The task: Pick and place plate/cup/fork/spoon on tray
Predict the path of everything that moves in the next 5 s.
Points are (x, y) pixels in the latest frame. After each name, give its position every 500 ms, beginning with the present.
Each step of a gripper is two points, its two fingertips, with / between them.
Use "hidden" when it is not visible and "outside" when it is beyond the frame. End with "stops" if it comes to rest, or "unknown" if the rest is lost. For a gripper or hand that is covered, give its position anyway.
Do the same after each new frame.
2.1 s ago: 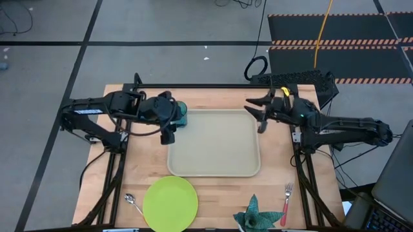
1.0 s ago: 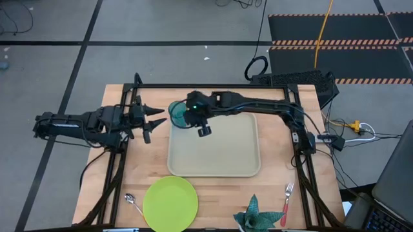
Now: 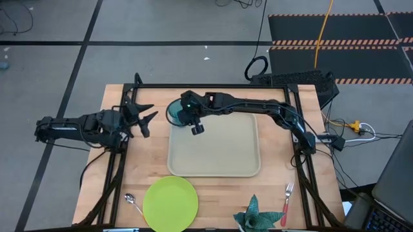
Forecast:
teal cup: (179, 114) (179, 114) hidden hidden hidden hidden (245, 113) stops
robot's left gripper: (155, 105)/(159, 112) (155, 106)/(159, 112) (155, 106)/(159, 112) (154, 107)/(158, 114) (155, 109)/(159, 115) (156, 110)/(159, 116) (160, 109)/(164, 115) (162, 110)/(166, 116) (162, 110)/(166, 116) (162, 110)/(165, 116) (166, 115)/(168, 122)
robot's right gripper: (183, 120)/(182, 114) (183, 117)/(182, 112) (187, 116)/(187, 115) (198, 114)/(198, 114) (223, 115)/(223, 115) (238, 115)/(238, 115) (242, 116)/(242, 116) (242, 113)/(242, 113) (240, 115)/(242, 112) (238, 118)/(241, 114) (237, 116)/(239, 111)

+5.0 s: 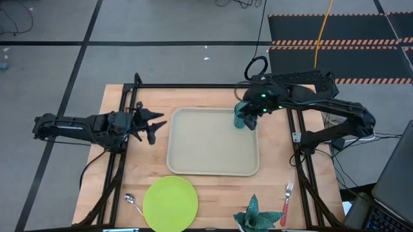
lime green plate: (170, 204) (170, 204) (170, 204) (170, 204) (170, 204) (170, 204) (170, 205) (170, 206) (174, 205) (203, 157) (204, 147)
robot's left gripper: (166, 115)/(168, 122) (175, 127)/(176, 134) (158, 152)/(159, 158) (156, 169)/(158, 172) (157, 174)/(159, 178) (157, 177)/(158, 182) (161, 180)/(162, 185) (159, 186)/(159, 186) (164, 181)/(164, 181) (182, 144)/(182, 144) (182, 133)/(182, 133)
robot's right gripper: (237, 116)/(239, 111) (244, 129)/(245, 124) (243, 137)/(244, 132) (245, 136)/(245, 130) (247, 133)/(247, 128) (247, 133)/(247, 127) (247, 133)/(247, 127) (247, 133)/(247, 127) (247, 133)/(247, 127) (245, 131)/(245, 125) (241, 127)/(240, 120)

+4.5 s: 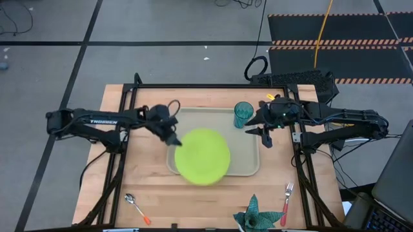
lime green plate: (203, 157) (204, 147) (204, 140) (204, 139) (208, 140) (210, 140) stops
robot's left gripper: (182, 144)/(182, 144) (182, 133)/(182, 133) (184, 130)/(185, 130) (186, 128)/(188, 130) (189, 126)/(191, 128) (191, 124)/(193, 127) (192, 125)/(194, 128) (177, 130)/(179, 134) (179, 138)/(180, 143) (182, 140)/(182, 145) (183, 140)/(183, 144)
robot's right gripper: (245, 131)/(245, 125) (241, 127)/(240, 120) (240, 128)/(240, 122) (240, 128)/(240, 122) (240, 128)/(240, 122) (240, 128)/(240, 122) (240, 128)/(240, 122) (239, 127)/(239, 120) stops

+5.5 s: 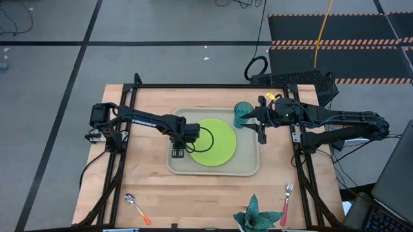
robot's left gripper: (182, 141)/(182, 146) (188, 141)/(188, 146) (177, 140)/(176, 145) (176, 142)/(177, 147) (178, 151)/(178, 156) (183, 151)/(182, 156) (182, 148)/(181, 153) (183, 149)/(183, 154) (185, 147)/(184, 152) (197, 136)/(198, 142) (214, 132)/(215, 138)
robot's right gripper: (241, 124)/(241, 117) (243, 123)/(243, 116) (246, 119)/(247, 113) (256, 127)/(258, 122) (263, 132)/(266, 128) (259, 139)/(262, 136) (257, 142)/(260, 140) (256, 140)/(260, 138) (257, 141)/(260, 139) (262, 147)/(265, 144) (250, 152)/(251, 148)

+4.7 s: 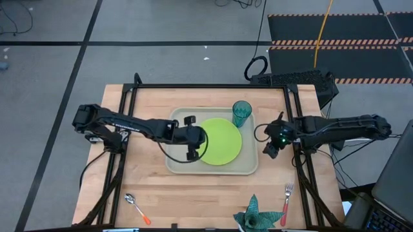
robot's left gripper: (204, 135)/(205, 141) (214, 128)/(214, 134) (218, 117)/(219, 122) (218, 106)/(218, 112) (215, 106)/(215, 112) (212, 111)/(212, 117) (211, 115)/(211, 121) stops
robot's right gripper: (263, 152)/(265, 149) (246, 150)/(245, 146) (248, 164)/(247, 160) (269, 185)/(273, 183) (279, 200)/(284, 199) (290, 205)/(296, 203) (289, 203)/(294, 202) (287, 204)/(292, 203) (290, 206)/(294, 203) (290, 204)/(294, 201) (291, 191)/(295, 188)

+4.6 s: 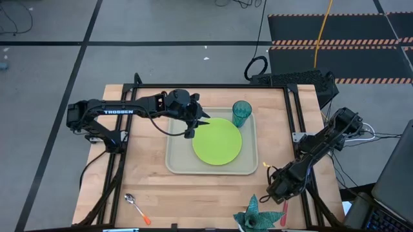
pink-handled fork: (286, 204) (286, 202) (286, 199) (286, 198) (286, 198) (286, 198) (286, 198) (286, 198) (285, 197) (283, 196) (270, 184)
robot's right gripper: (290, 199)/(295, 196) (290, 188)/(294, 185) (288, 183)/(292, 179) (288, 176)/(293, 173) (280, 173)/(286, 172) (281, 176)/(290, 173) (282, 180)/(291, 179) (281, 179)/(288, 177) (283, 178)/(286, 178) (278, 177)/(281, 176) (271, 159)/(273, 158)

